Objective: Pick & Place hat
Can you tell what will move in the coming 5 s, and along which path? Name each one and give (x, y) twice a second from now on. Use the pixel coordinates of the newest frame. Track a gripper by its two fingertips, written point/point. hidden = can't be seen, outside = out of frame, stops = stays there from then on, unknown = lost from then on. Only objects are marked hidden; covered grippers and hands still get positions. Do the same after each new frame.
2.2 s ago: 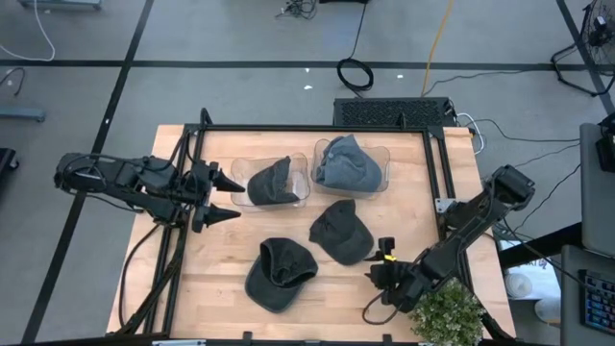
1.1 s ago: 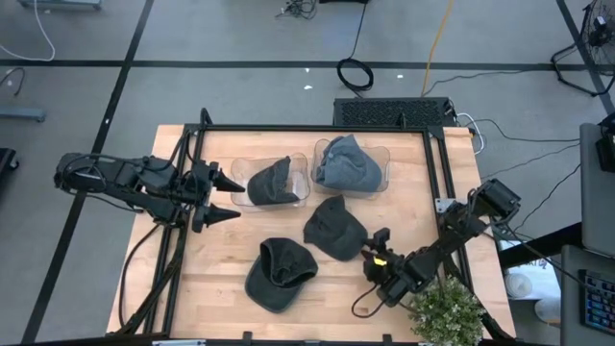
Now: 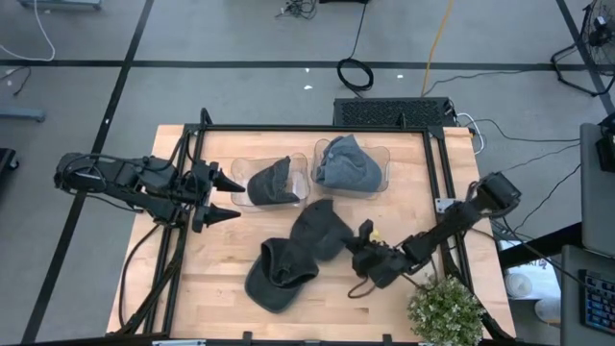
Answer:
charcoal baseball cap: (322, 230) (327, 204) (324, 181) (311, 175) (307, 174) (306, 163) (305, 136) (302, 137) (295, 158) (288, 180) (285, 207)
robot's left gripper: (246, 190)/(241, 214) (246, 190)/(241, 214) (247, 175)/(243, 200) (269, 175)/(274, 201) (267, 162)/(276, 187) (273, 164)/(282, 188) (287, 147)/(295, 161) (308, 146)/(313, 157) (315, 167)/(315, 168) (283, 159)/(283, 159) (258, 250)/(258, 250)
robot's right gripper: (341, 243)/(341, 243) (357, 222)/(357, 222) (347, 188)/(347, 188) (335, 192)/(335, 192) (335, 188)/(335, 188) (337, 176)/(337, 176) (334, 152)/(334, 152) (332, 145)/(332, 145) (330, 145)/(331, 144) (330, 156)/(336, 149) (327, 173)/(328, 163)

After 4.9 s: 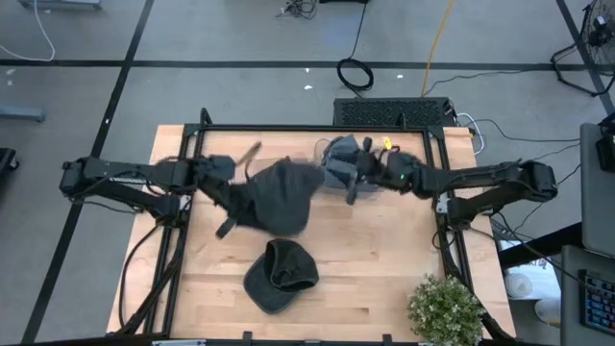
charcoal baseball cap: (283, 196) (291, 237) (292, 244) (293, 243) (293, 244) (293, 244) (292, 240) (293, 238) (296, 242) (294, 200) (299, 181)
robot's left gripper: (268, 228)/(268, 229) (261, 264)/(261, 265) (268, 263)/(268, 263) (269, 263)/(268, 263) (269, 263)/(269, 263) (269, 263)/(269, 263) (270, 260)/(270, 261) (273, 256)/(272, 257) (279, 251)/(276, 255) (273, 191)/(272, 204) (272, 170)/(275, 182)
robot's right gripper: (326, 167)/(330, 156) (335, 200)/(328, 194) (322, 217)/(315, 213) (317, 232)/(308, 230) (323, 235)/(313, 233) (337, 232)/(323, 229) (321, 233)/(310, 229) (315, 236)/(306, 230) (314, 239)/(314, 239) (306, 198)/(306, 198) (313, 176)/(313, 176)

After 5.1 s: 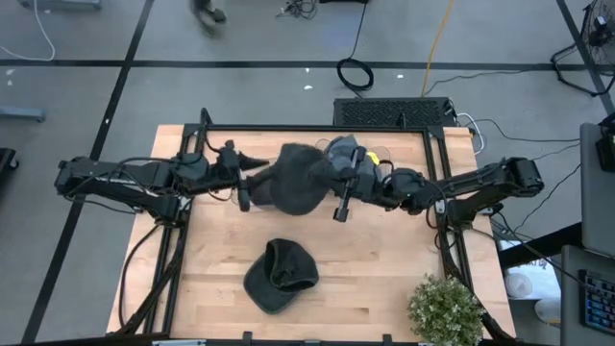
charcoal baseball cap: (301, 179) (311, 162) (321, 144) (325, 136) (321, 137) (296, 152) (271, 168) (249, 173) (264, 180) (268, 175) (266, 171)
robot's left gripper: (270, 163)/(274, 174) (263, 143)/(269, 151) (277, 150)/(280, 158) (299, 150)/(301, 158) (305, 167)/(305, 170) (274, 154)/(275, 154) (245, 185)/(245, 185) (224, 186)/(224, 186) (251, 201)/(252, 201) (254, 185)/(254, 186) (250, 187)/(250, 187)
robot's right gripper: (316, 171)/(316, 171) (327, 162)/(327, 162) (338, 146)/(338, 146) (345, 143)/(345, 143) (341, 140)/(341, 140) (323, 156)/(330, 146) (329, 168)/(340, 151) stops

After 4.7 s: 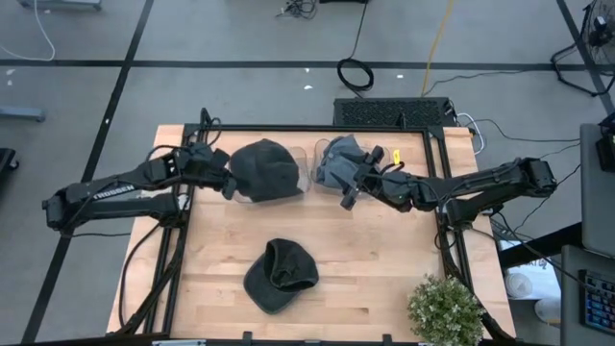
charcoal baseball cap: (264, 170) (268, 171) (271, 172) (272, 173) (273, 174) (273, 174) (280, 174) (279, 177) stops
blue baseball cap: (349, 165) (349, 165) (350, 164) (350, 164) (350, 164) (350, 164) (357, 164) (362, 164) stops
clear plastic container: (351, 169) (351, 169) (352, 169) (352, 169) (352, 169) (352, 169) (361, 169) (366, 168) stops
robot's left gripper: (248, 184)/(248, 184) (250, 189)/(251, 189) (253, 189)/(257, 193) (245, 191)/(250, 197) (235, 168)/(244, 177) (260, 177)/(261, 179) (275, 183)/(275, 183) (266, 174)/(267, 175) (261, 163)/(263, 169) (257, 157)/(263, 166) (257, 157)/(263, 166)
robot's right gripper: (331, 171)/(341, 155) (332, 169)/(343, 153) (332, 169)/(343, 154) (332, 169)/(343, 154) (332, 169)/(343, 154) (332, 169)/(343, 154) (332, 169)/(343, 154) (330, 172)/(340, 157) (324, 214)/(324, 195) (327, 264)/(322, 246) (323, 286)/(317, 268)

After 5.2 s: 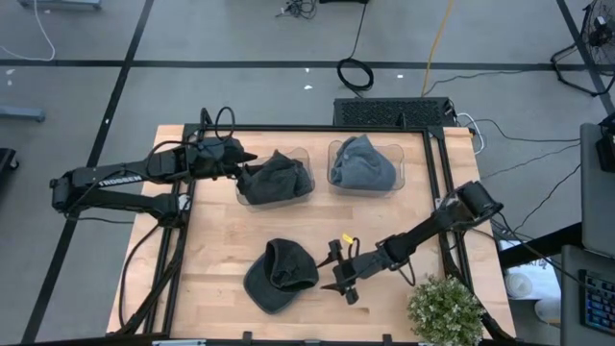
black baseball cap: (281, 276) (281, 276) (283, 281) (315, 270) (330, 269) (328, 270) (307, 261) (311, 264) (316, 267) (322, 265) (334, 244)
robot's right gripper: (320, 287)/(314, 270) (309, 296)/(304, 280) (307, 288)/(307, 288) (328, 281)/(328, 281) (340, 264)/(340, 264) (345, 257)/(345, 257) (308, 262)/(308, 262) (324, 275)/(324, 275) (369, 264)/(369, 264) (340, 249)/(340, 249) (304, 260)/(304, 260)

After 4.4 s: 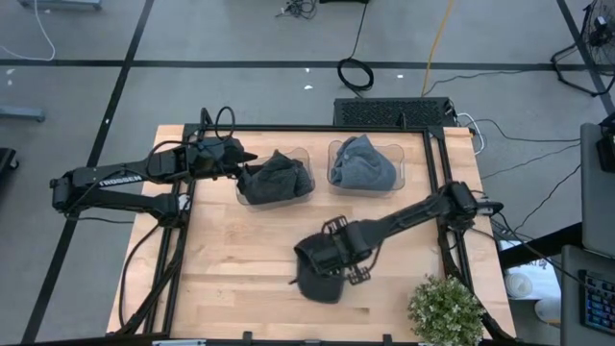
black baseball cap: (320, 269) (331, 248) (343, 227) (363, 221) (369, 221) (372, 220) (347, 229) (311, 261) (299, 217) (298, 177) (300, 170)
robot's left gripper: (257, 157)/(263, 166) (258, 156)/(264, 166) (259, 155)/(265, 164) (259, 155)/(265, 164) (259, 155)/(265, 164) (259, 155)/(265, 164) (259, 155)/(265, 164) (259, 155)/(265, 164) (263, 147)/(269, 156) (276, 149)/(280, 158) (286, 169)/(280, 182)
robot's right gripper: (345, 252)/(345, 252) (299, 259)/(299, 259) (336, 211)/(345, 197) (339, 217)/(352, 194) (348, 249)/(355, 229) (361, 239)/(371, 224) (362, 241)/(362, 240) (336, 274)/(336, 274) (333, 228)/(333, 228) (329, 187)/(329, 187) (332, 179)/(332, 179)

